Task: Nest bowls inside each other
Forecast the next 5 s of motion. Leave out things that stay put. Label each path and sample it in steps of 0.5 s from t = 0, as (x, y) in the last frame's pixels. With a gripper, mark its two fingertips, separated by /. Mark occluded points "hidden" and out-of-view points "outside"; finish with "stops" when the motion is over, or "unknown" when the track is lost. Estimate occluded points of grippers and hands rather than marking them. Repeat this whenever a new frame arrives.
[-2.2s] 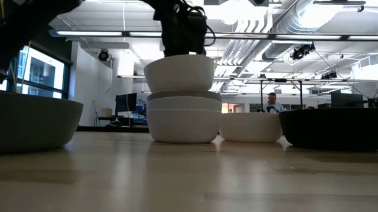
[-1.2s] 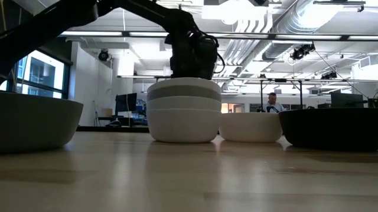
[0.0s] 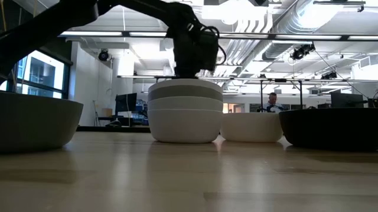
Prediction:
robot's left gripper: (192, 101)/(191, 95) (195, 87)/(195, 87) (194, 88)/(194, 88) (195, 92)/(195, 92) (197, 94)/(197, 94) (197, 104)/(197, 104) (190, 79)/(190, 79) (202, 80)/(202, 80) (170, 55)/(171, 53) (147, 48)/(147, 44) (122, 58)/(121, 55)
robot's right gripper: outside outside outside outside outside outside outside (258, 5)/(255, 11) (263, 33)/(265, 34) (256, 64)/(258, 66) (247, 81)/(246, 84)

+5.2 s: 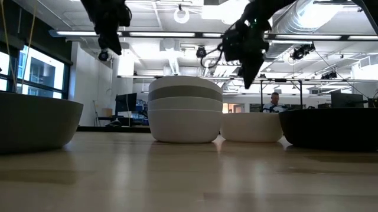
white bowl: (251, 127) (251, 127) (251, 127) (251, 127) (251, 127) (251, 127) (250, 126) (245, 116) (233, 98) (223, 81) (212, 75)
robot's left gripper: (120, 54)/(120, 51) (126, 51)/(127, 48) (127, 51)/(127, 48) (127, 51)/(127, 48) (128, 49)/(128, 46) stops
robot's right gripper: (249, 86)/(248, 89) (263, 112)/(260, 115) (249, 111)/(247, 114) (244, 110)/(242, 113) (243, 114)/(242, 116) (241, 120)/(240, 121) (241, 121)/(241, 121) (241, 116)/(241, 116) (232, 91)/(232, 91) (226, 80)/(226, 80) (211, 75)/(211, 75)

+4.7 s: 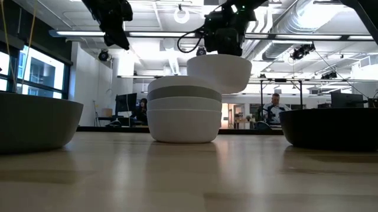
white bowl: (219, 74) (207, 75) (195, 76) (185, 78) (186, 82) (187, 86) stops
robot's left gripper: (128, 49)/(128, 46) (130, 48)/(130, 44) (130, 48)/(130, 45) (126, 63)/(125, 60) (127, 65)/(127, 62) (130, 62)/(129, 59) (131, 61)/(130, 58) (117, 61)/(115, 57) (89, 82)/(84, 78) (70, 102)/(63, 99) (71, 101)/(64, 97)
robot's right gripper: (222, 78)/(222, 78) (208, 74)/(208, 74) (202, 83)/(202, 83) (200, 90)/(200, 90) (204, 97)/(204, 97) (200, 101)/(201, 101) (200, 91)/(203, 96) (202, 44)/(202, 48) outside/(220, 0) outside outside

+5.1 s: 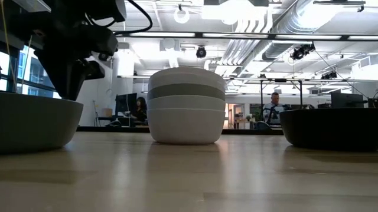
dark gray bowl: (25, 122) (26, 121) (30, 122) (34, 122) (35, 122) (35, 122) (35, 122) (39, 122) (44, 121) (81, 81) (125, 52)
robot's left gripper: (73, 101)/(65, 98) (72, 110)/(65, 107) (69, 116)/(60, 113) (76, 101)/(68, 97) (79, 102)/(72, 99) (80, 107)/(73, 103) (77, 112)/(70, 109) (76, 111)/(75, 111) (77, 110)/(77, 110) (104, 75)/(104, 75) (136, 43)/(136, 43)

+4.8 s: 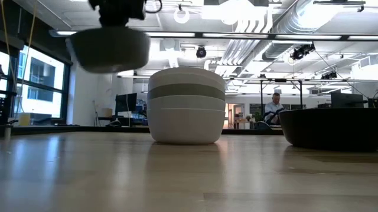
dark gray bowl: (109, 50) (149, 55) (181, 60) (183, 70) (185, 80) stops
robot's left gripper: (122, 52)/(122, 52) (159, 52)/(159, 52) (186, 66)/(186, 66) (187, 89)/(187, 89) (189, 92)/(189, 92) (193, 87)/(193, 81) (189, 55)/(185, 45) (174, 0)/outside outside outside outside
robot's right gripper: outside outside outside outside outside outside outside (276, 11)/(277, 20) (311, 79)/(311, 79) (320, 106)/(321, 104) (319, 113)/(319, 112)

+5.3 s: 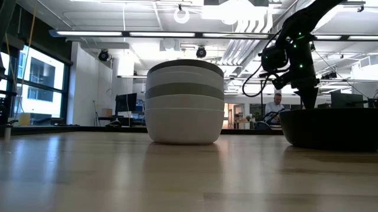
white bowl: hidden hidden hidden (306, 125) (279, 111) (256, 83) (243, 62) (221, 49) (200, 46) (190, 50) (182, 53)
robot's left gripper: outside outside outside outside outside outside (147, 6)/(147, 3) (143, 10)/(144, 6) (140, 17)/(141, 13) (120, 31)/(121, 29) (121, 17)/(122, 14)
robot's right gripper: (311, 114)/(312, 114) (310, 114)/(309, 114) (312, 123)/(311, 122) (305, 121)/(305, 121) (285, 104)/(285, 104) (269, 79)/(269, 79) (265, 65)/(265, 65) (252, 63)/(252, 63) (221, 54)/(221, 54) (209, 65)/(209, 65) (210, 66)/(210, 66)

